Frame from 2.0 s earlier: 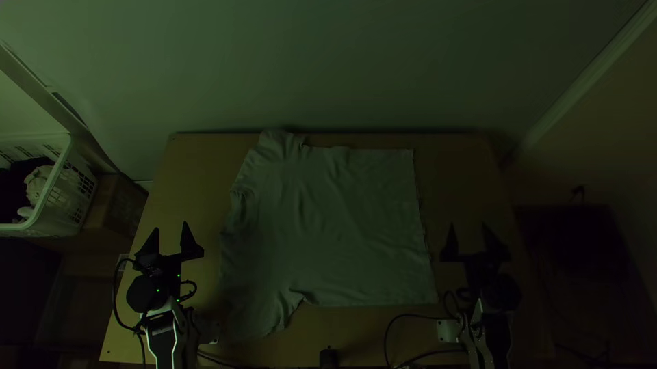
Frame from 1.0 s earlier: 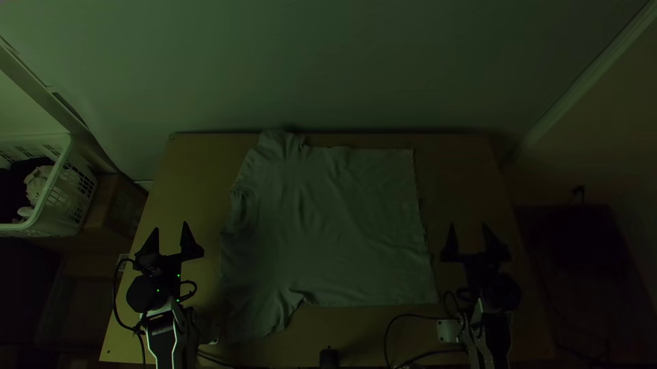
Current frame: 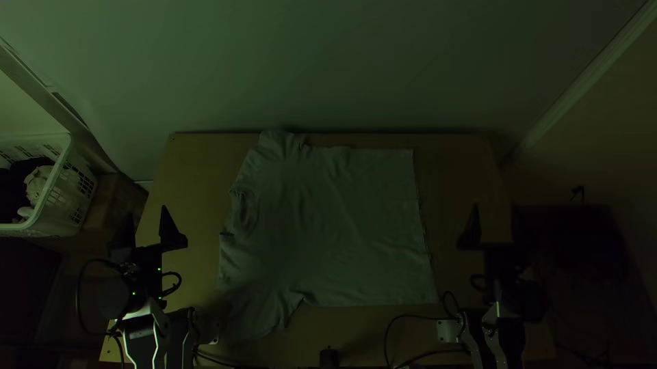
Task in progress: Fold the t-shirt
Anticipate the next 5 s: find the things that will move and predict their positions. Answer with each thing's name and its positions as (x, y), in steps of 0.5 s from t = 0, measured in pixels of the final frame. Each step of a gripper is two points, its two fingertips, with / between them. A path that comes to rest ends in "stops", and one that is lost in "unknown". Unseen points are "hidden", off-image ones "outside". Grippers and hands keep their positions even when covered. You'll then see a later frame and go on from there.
robot's left gripper: (132, 210)/(169, 202) (105, 150)/(148, 145) (124, 106)/(165, 103) (163, 89)/(198, 87) (189, 94)/(218, 89) (209, 112)/(234, 107) (222, 118)/(246, 114) (222, 119)/(246, 115) (224, 118)/(247, 117) (240, 132)/(262, 133) (246, 138)/(267, 142)
robot's right gripper: (473, 202)/(513, 203) (494, 142)/(539, 143) (477, 99)/(520, 97) (446, 86)/(484, 83) (422, 94)/(452, 94) (406, 118)/(432, 122) (399, 136)/(422, 140) (396, 147)/(419, 151) stops

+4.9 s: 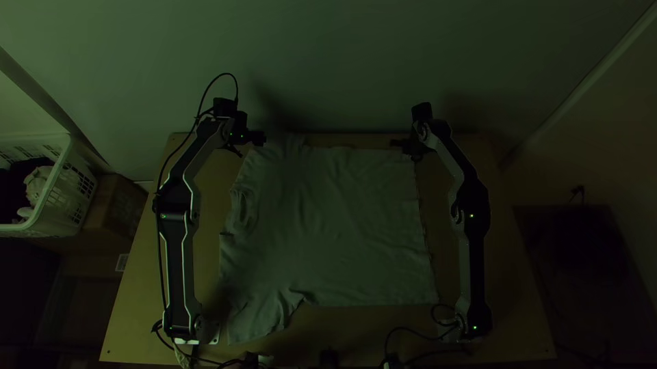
grey t-shirt: (319, 233) (319, 233) (319, 233) (319, 232) (319, 231) (319, 231) (319, 235) (320, 242) (320, 248) stops
robot's left gripper: (245, 137)/(266, 140) (249, 143)/(271, 147) (249, 144)/(271, 148) (245, 139)/(267, 141) (237, 130)/(260, 131) (236, 135)/(259, 136) (231, 144)/(251, 145) (236, 159)/(236, 159) (234, 177)/(234, 177) (219, 200)/(245, 201) (212, 199)/(239, 199)
robot's right gripper: (396, 150)/(419, 153) (396, 151)/(419, 154) (397, 151)/(420, 154) (398, 147)/(422, 150) (398, 144)/(422, 146) (402, 139)/(427, 140) (405, 147)/(430, 147) (408, 159)/(434, 158) (412, 175)/(439, 174) (411, 194)/(437, 192) (421, 199)/(449, 198)

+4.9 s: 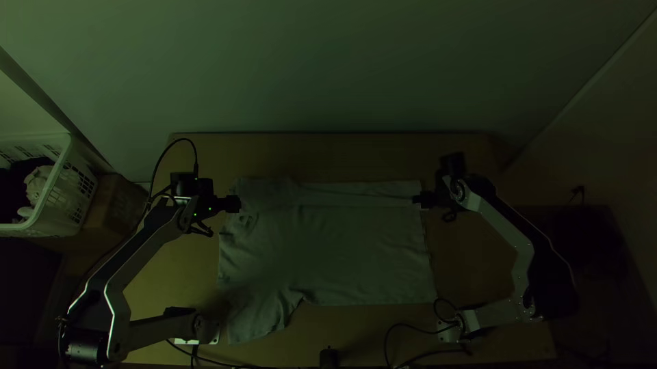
grey t-shirt: (320, 250) (320, 250) (320, 250) (320, 250) (320, 250) (320, 250) (320, 250) (320, 249) (321, 247) (321, 243) (321, 233)
robot's left gripper: (215, 200)/(242, 200) (204, 210)/(232, 210) (198, 252)/(228, 255) (203, 271)/(232, 278) (210, 292)/(237, 303) (218, 298)/(245, 310) (219, 302)/(245, 315) (222, 298)/(248, 312) (226, 285)/(252, 296) (223, 277)/(250, 288) (216, 262)/(244, 270)
robot's right gripper: (418, 200)/(445, 199) (430, 202)/(461, 201) (434, 222)/(466, 223) (420, 255)/(452, 255) (418, 265)/(449, 264) (413, 270)/(444, 268) (411, 279)/(441, 276) (413, 288)/(442, 284) (414, 301)/(443, 297) (411, 293)/(439, 288) (409, 278)/(438, 274)

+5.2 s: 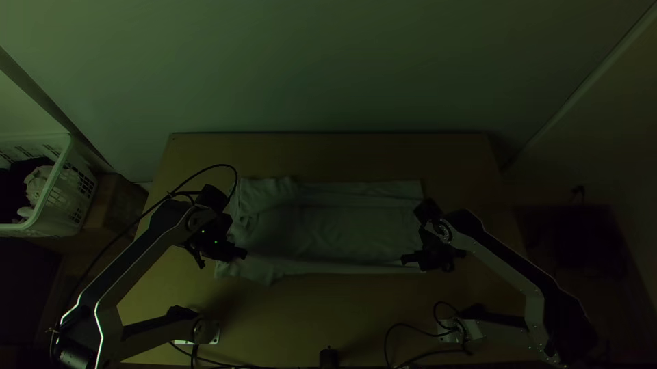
grey t-shirt: (321, 229) (321, 222) (321, 216) (321, 210) (321, 208) stops
robot's left gripper: (215, 256)/(242, 264) (212, 226)/(240, 231) (216, 215)/(243, 220) (219, 197)/(245, 201) (225, 191)/(251, 194) (218, 181)/(240, 176) (205, 195)/(221, 187) (215, 205)/(227, 196) (223, 210)/(235, 203) (249, 208)/(264, 205) (253, 204)/(273, 202)
robot's right gripper: (408, 271)/(436, 267) (406, 243)/(434, 240) (405, 222)/(432, 221) (401, 204)/(427, 203) (404, 189)/(430, 188) (427, 172)/(454, 174) (431, 160)/(461, 163) (429, 159)/(459, 162) (427, 159)/(458, 162) (423, 159)/(454, 162) (424, 169)/(455, 171)

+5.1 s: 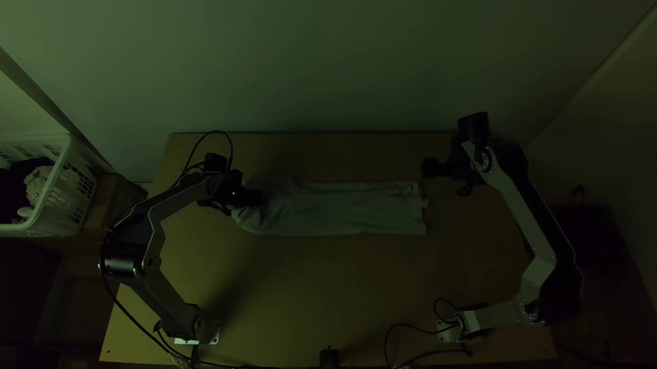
grey t-shirt: (326, 207) (272, 207) (251, 206) (273, 203) (293, 202) (303, 203) stops
robot's left gripper: (250, 204)/(270, 201) (193, 206)/(214, 199) (171, 200)/(196, 195) (216, 178)/(244, 180) (269, 178)/(296, 183) (308, 181)/(333, 189) (320, 187)/(343, 201) (284, 166)/(311, 178) (211, 147)/(243, 152) (142, 155)/(182, 155) (117, 194)/(162, 192)
robot's right gripper: (424, 170)/(454, 172) (423, 171)/(454, 174) (425, 170)/(455, 173) (433, 176)/(463, 180) (436, 184)/(466, 189) (435, 189)/(464, 194) (430, 188)/(459, 194) (426, 176)/(456, 180) (446, 138)/(480, 138) (480, 127)/(524, 125) (482, 173)/(528, 169)

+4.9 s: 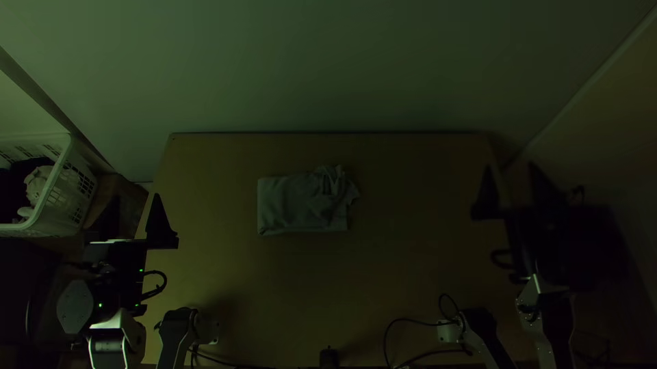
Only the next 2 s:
robot's left gripper: (120, 187)/(165, 186) (119, 214)/(161, 205) (150, 221)/(186, 215) (160, 227)/(194, 221) (158, 227)/(192, 221)
robot's right gripper: (486, 160)/(532, 158) (473, 204)/(516, 200) (461, 215)/(499, 212) (447, 222)/(479, 223) (465, 221)/(497, 227)

